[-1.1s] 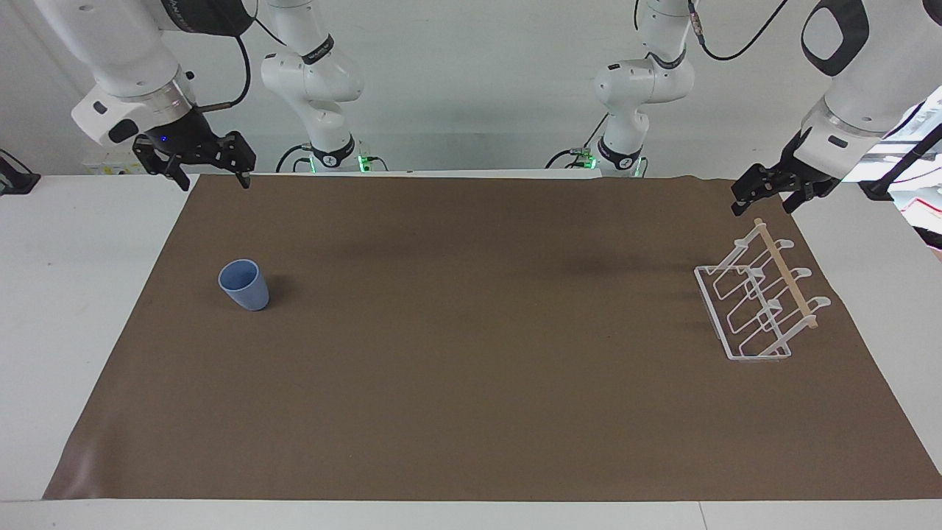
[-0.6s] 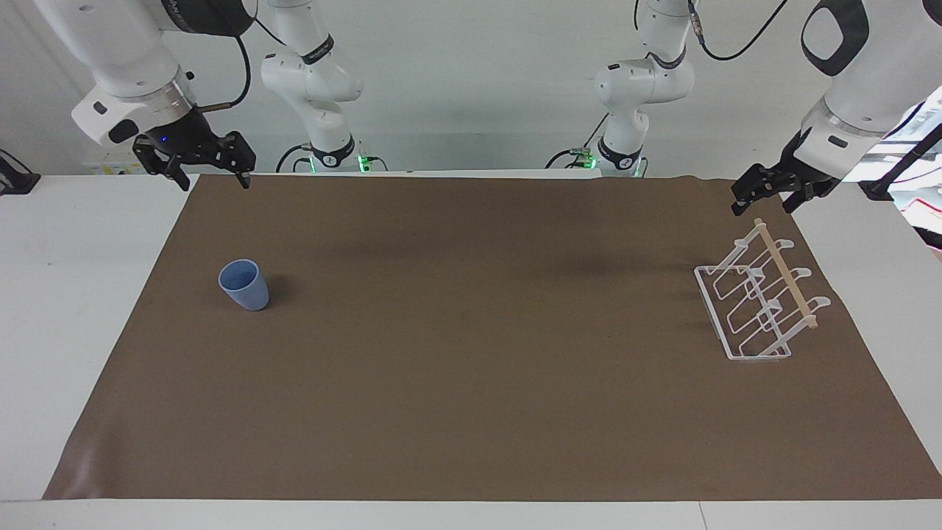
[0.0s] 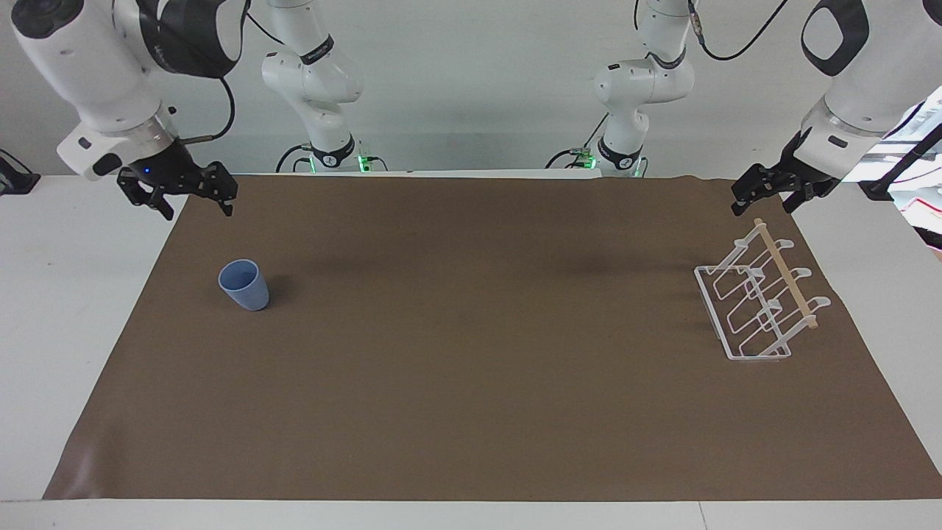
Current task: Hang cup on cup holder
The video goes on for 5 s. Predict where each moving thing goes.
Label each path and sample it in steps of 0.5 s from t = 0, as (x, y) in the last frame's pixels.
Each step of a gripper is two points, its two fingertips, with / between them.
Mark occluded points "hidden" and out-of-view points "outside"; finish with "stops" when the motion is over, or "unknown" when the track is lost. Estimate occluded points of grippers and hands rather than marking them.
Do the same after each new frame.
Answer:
blue cup: (244, 284) (244, 284) (244, 284) (244, 284) (248, 276) (336, 246) (462, 215) (535, 198) (549, 195) stops
robot's left gripper: (739, 210)/(788, 207) (739, 210)/(788, 207) (739, 210)/(788, 207) (740, 209)/(788, 206) (743, 208)/(790, 205) (716, 218)/(752, 197) (652, 219)/(659, 182) (589, 206)/(585, 166) (562, 210)/(559, 171) (547, 217)/(546, 181) (542, 217)/(541, 187)
robot's right gripper: (172, 219)/(226, 216) (189, 271)/(236, 267) (202, 290)/(244, 285) (214, 290)/(238, 287) (231, 283)/(233, 283) (326, 256)/(328, 255) (452, 225)/(454, 224) (533, 208)/(535, 207) stops

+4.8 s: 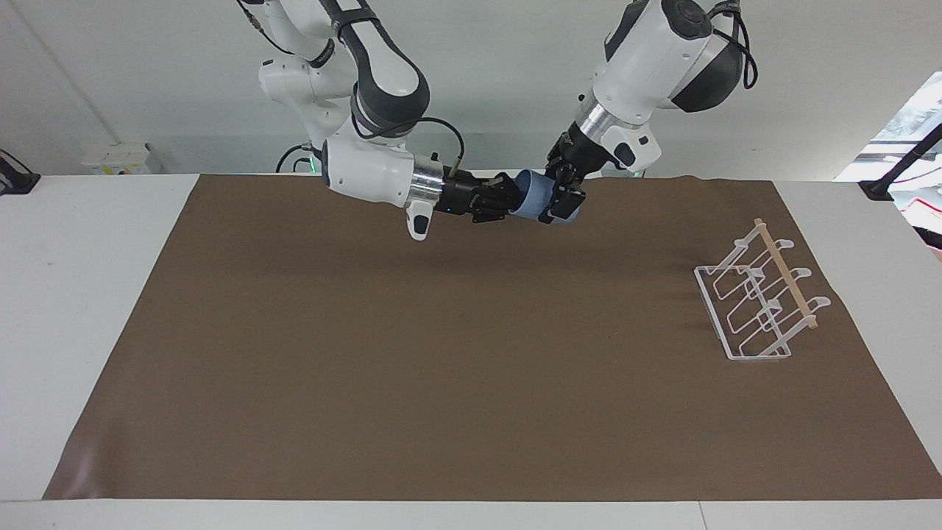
blue cup: (546, 197) (546, 198) (620, 229) (714, 253) (790, 266) (800, 282) (791, 284) (788, 287) (763, 308) (757, 314) (757, 315)
robot's left gripper: (544, 218)/(543, 188) (547, 220)/(546, 190) (624, 247)/(618, 217) (720, 273)/(718, 238) (792, 288)/(790, 249) (805, 307)/(797, 268) (797, 305)/(789, 268) (797, 306)/(788, 269) (798, 329)/(788, 284) (740, 345)/(747, 301) (694, 314)/(719, 276)
robot's right gripper: (532, 209)/(534, 208) (520, 218)/(536, 205) (416, 247)/(436, 227) (296, 273)/(335, 262) (194, 209)/(251, 207) (169, 176)/(229, 178) (174, 173)/(233, 175) (170, 173)/(228, 174) (170, 170)/(227, 171) stops

